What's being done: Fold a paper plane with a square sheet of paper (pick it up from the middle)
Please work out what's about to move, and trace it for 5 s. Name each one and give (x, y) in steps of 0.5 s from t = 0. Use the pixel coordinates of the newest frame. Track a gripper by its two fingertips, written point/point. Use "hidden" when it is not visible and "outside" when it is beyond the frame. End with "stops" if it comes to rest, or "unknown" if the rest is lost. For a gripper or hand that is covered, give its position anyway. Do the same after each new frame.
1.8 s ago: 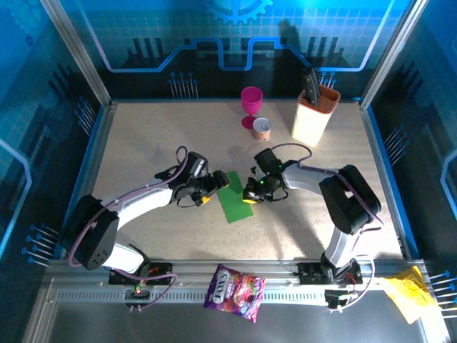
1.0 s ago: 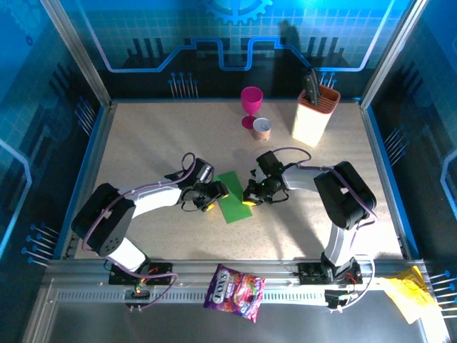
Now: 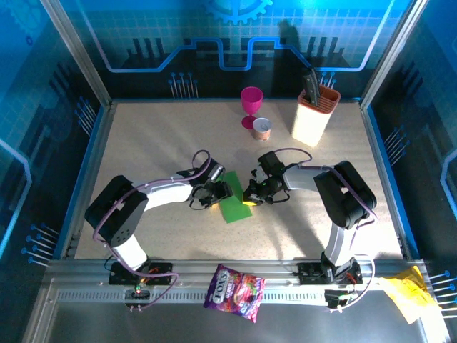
robot's left gripper: (216, 201)/(228, 195) (217, 201)/(229, 196) (227, 196)/(239, 192) (224, 199)/(237, 194) (222, 198)/(230, 196) (224, 201)/(227, 200) (226, 196)/(226, 196) (229, 196)/(229, 196) (228, 200)/(228, 199) stops
robot's right gripper: (245, 203)/(245, 203) (245, 203)/(245, 203) (245, 203)/(245, 203) (245, 203)/(245, 203) (245, 203)/(245, 203) (245, 203)/(245, 203) (249, 194)/(253, 195) (234, 213)/(247, 208) (229, 219)/(243, 211) (231, 224)/(244, 215) (227, 224)/(240, 215)

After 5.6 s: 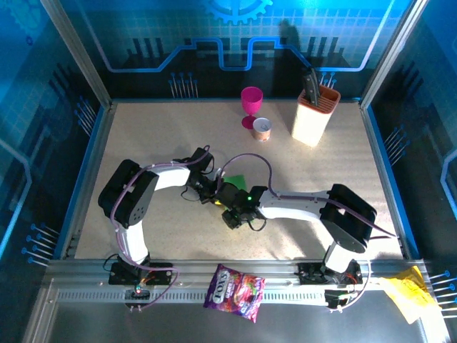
robot's left gripper: (228, 202)/(229, 202) (228, 202)/(228, 202) (219, 193)/(226, 189) (229, 179)/(234, 176) (234, 188)/(238, 186) (231, 191)/(234, 190) stops
robot's right gripper: (230, 220)/(237, 215) (232, 218)/(233, 217) (227, 218)/(227, 218) (231, 221)/(231, 221) (230, 221)/(230, 221) (232, 212)/(232, 212) (239, 209)/(239, 209) (239, 204)/(239, 204) (240, 206)/(240, 206) stops

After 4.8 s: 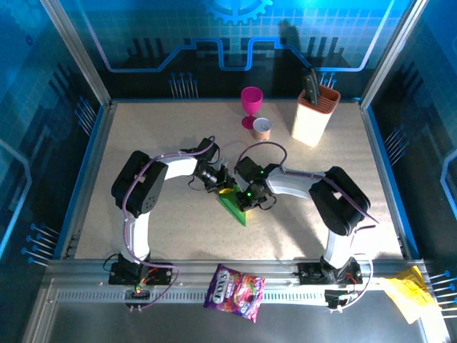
robot's left gripper: (231, 191)/(233, 190) (228, 181)/(229, 180) (231, 202)/(231, 202) (232, 205)/(232, 205) (232, 205)/(232, 205) (232, 205)/(233, 205) (232, 205)/(233, 205) (232, 205)/(233, 205) (232, 205)/(233, 205) (233, 207)/(234, 206) (229, 205)/(229, 205)
robot's right gripper: (242, 208)/(242, 208) (242, 209)/(242, 209) (242, 209)/(242, 209) (242, 209)/(242, 209) (242, 208)/(242, 208) (244, 204)/(251, 202) (238, 216)/(239, 216) (237, 219)/(238, 219) (240, 219)/(240, 219) (253, 217)/(253, 217) (268, 217)/(268, 217)

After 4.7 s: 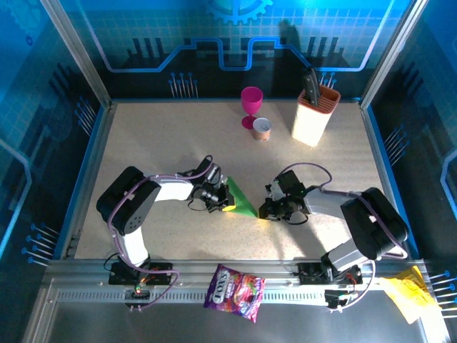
green folded paper: (231, 199) (224, 197) stops
robot's left gripper: (233, 207)/(233, 206) (225, 206)/(225, 205) (224, 206)/(224, 205) (224, 206)/(225, 205) (223, 202)/(223, 202) (229, 207)/(229, 207) (223, 212)/(223, 211) (205, 217)/(205, 217) (225, 202)/(225, 201) (224, 209)/(225, 209) (224, 209)/(225, 209)
robot's right gripper: (260, 218)/(260, 218) (258, 208)/(258, 208) (234, 204)/(234, 204) (235, 204)/(235, 204) (236, 204)/(236, 204) (236, 204)/(236, 204) (236, 204)/(236, 204) (237, 204)/(237, 204) (237, 204)/(237, 204) (237, 204)/(237, 204) (236, 199)/(236, 199)

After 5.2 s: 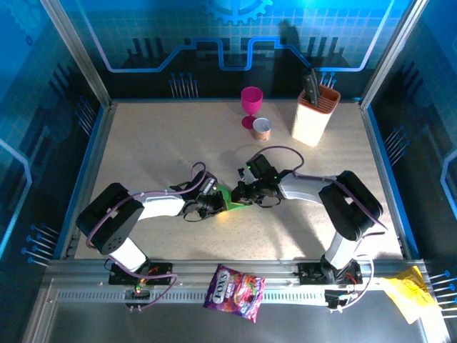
robot's left gripper: (224, 209)/(225, 209) (224, 209)/(225, 209) (224, 210)/(225, 209) (224, 210)/(225, 209) (224, 210)/(225, 209) (224, 210)/(224, 210) (222, 205)/(222, 205) (240, 201)/(240, 201) (234, 204)/(235, 203) (231, 207)/(231, 206) (222, 211)/(222, 210)
robot's right gripper: (232, 202)/(232, 202) (231, 208)/(231, 208) (239, 206)/(239, 206) (250, 204)/(250, 204) (262, 201)/(262, 201) (245, 205)/(245, 205) stops

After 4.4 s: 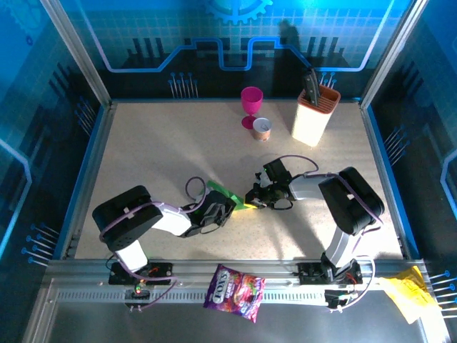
robot's left gripper: (234, 205)/(234, 205) (223, 210)/(223, 210) (214, 212)/(214, 211) (188, 214)/(189, 214) (211, 201)/(213, 199) (217, 214)/(224, 208) (223, 211)/(229, 207) stops
robot's right gripper: (246, 205)/(246, 205) (246, 205)/(246, 205) (248, 206)/(248, 206) (255, 210)/(255, 210) (252, 192)/(252, 192) (257, 205)/(257, 205) (255, 209)/(255, 209) stops

